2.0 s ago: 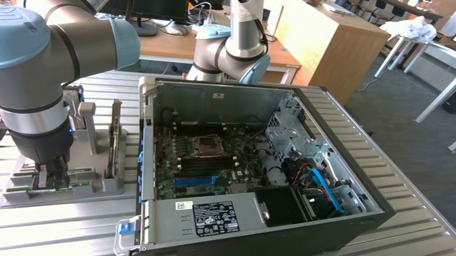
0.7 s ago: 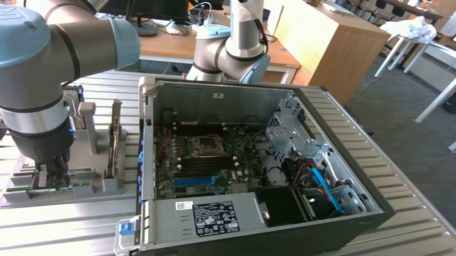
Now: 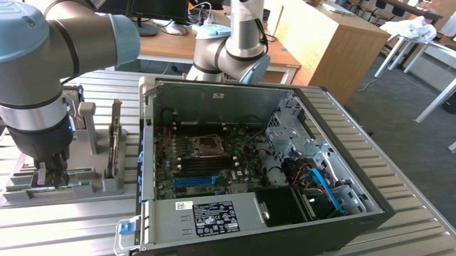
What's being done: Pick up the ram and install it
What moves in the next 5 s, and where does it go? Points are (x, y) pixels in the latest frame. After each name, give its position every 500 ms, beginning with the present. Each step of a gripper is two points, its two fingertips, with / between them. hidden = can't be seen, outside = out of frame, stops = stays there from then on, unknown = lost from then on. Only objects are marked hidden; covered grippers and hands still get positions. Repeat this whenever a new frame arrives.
green RAM stick: (47, 189) (46, 186) (45, 182) (43, 178) (40, 173) (38, 168) (36, 163) (33, 158) (31, 151) (29, 145) (27, 140)
gripper: (62, 184)/(62, 185) (61, 181)/(61, 182) (60, 178)/(59, 179) (58, 174)/(58, 174) (56, 169)/(56, 169) (54, 164)/(54, 165) (52, 159)/(52, 160) (50, 154)/(50, 155) (48, 148)/(47, 149) (45, 142)/(45, 143) (43, 136)/(43, 137)

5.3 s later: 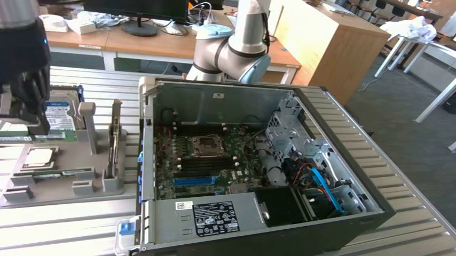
green RAM stick: (26, 137) (23, 132) (20, 125) (17, 120) (15, 115) (15, 113) (16, 112) (17, 111) (21, 110) (28, 111) (36, 111)
gripper: (41, 132)/(41, 133) (39, 126)/(39, 127) (37, 121)/(37, 121) (35, 115)/(34, 116) (33, 110)/(32, 111) (31, 106)/(30, 106) (31, 105)/(30, 105) (31, 105)/(31, 105) (37, 105)/(37, 106) (44, 105)/(44, 106) (53, 105)/(53, 106)

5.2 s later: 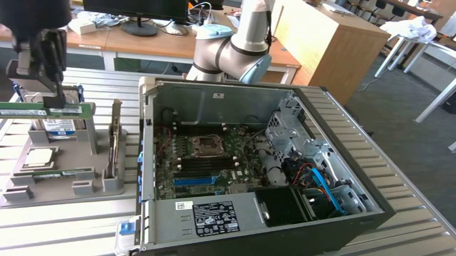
green RAM stick: (38, 111) (46, 111) (54, 111) (62, 111) (69, 111) (77, 112) (86, 112) (97, 112) (108, 112) (117, 113) (128, 113)
gripper: (56, 106)/(56, 106) (64, 106)/(64, 106) (71, 106)/(71, 107) (80, 106)/(80, 107) (88, 106)/(87, 107) (96, 107)/(96, 107) (106, 107)/(105, 108) (115, 107)/(115, 108) (124, 108)/(124, 108) (134, 108)/(134, 108) (145, 108)/(145, 109)

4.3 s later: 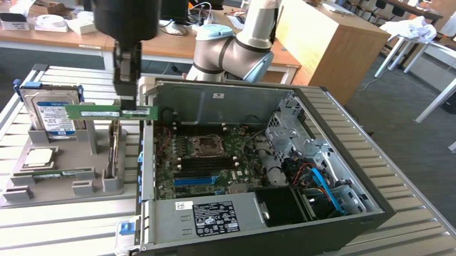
green RAM stick: (112, 112) (124, 113) (135, 113) (144, 113) (154, 113) (164, 114) (173, 114) (182, 114) (191, 115) (199, 115) (207, 115)
gripper: (130, 108)/(130, 108) (141, 108)/(141, 109) (151, 108)/(151, 109) (161, 109)/(161, 109) (171, 109)/(171, 109) (180, 109)/(180, 110) (190, 109)/(190, 110) (198, 110)/(198, 110) (206, 110)/(206, 110) (214, 110)/(214, 111) (221, 110)/(221, 111)

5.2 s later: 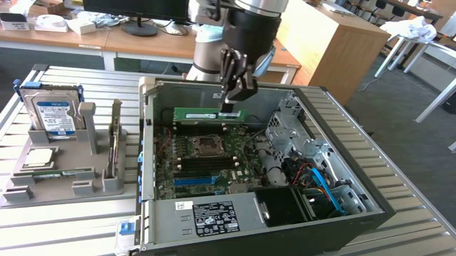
green RAM stick: (210, 115) (217, 115) (222, 115) (223, 114) (224, 112) (224, 111) (225, 110) (224, 107) (223, 105) stops
gripper: (224, 110)/(224, 111) (231, 111)/(231, 111) (237, 111)/(238, 111) (242, 111)/(242, 111) (242, 111)/(242, 111) (241, 108)/(241, 109) (239, 105)/(240, 106) (237, 100)/(237, 101) stops

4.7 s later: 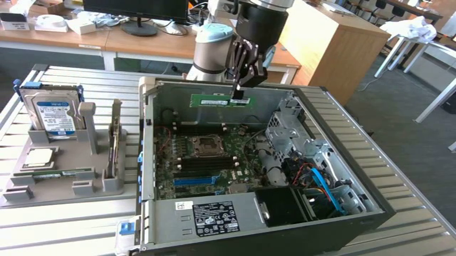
green RAM stick: (222, 102) (222, 105) (221, 107) (220, 110) (220, 113) (219, 115) (219, 118) (218, 120) (218, 122) stops
gripper: (236, 98)/(236, 98) (235, 100)/(235, 100) (234, 103)/(235, 103) (234, 106)/(234, 106) (233, 109)/(233, 109) (232, 111)/(232, 112) (232, 114)/(232, 114) (231, 116)/(231, 116) (230, 118)/(231, 118) stops

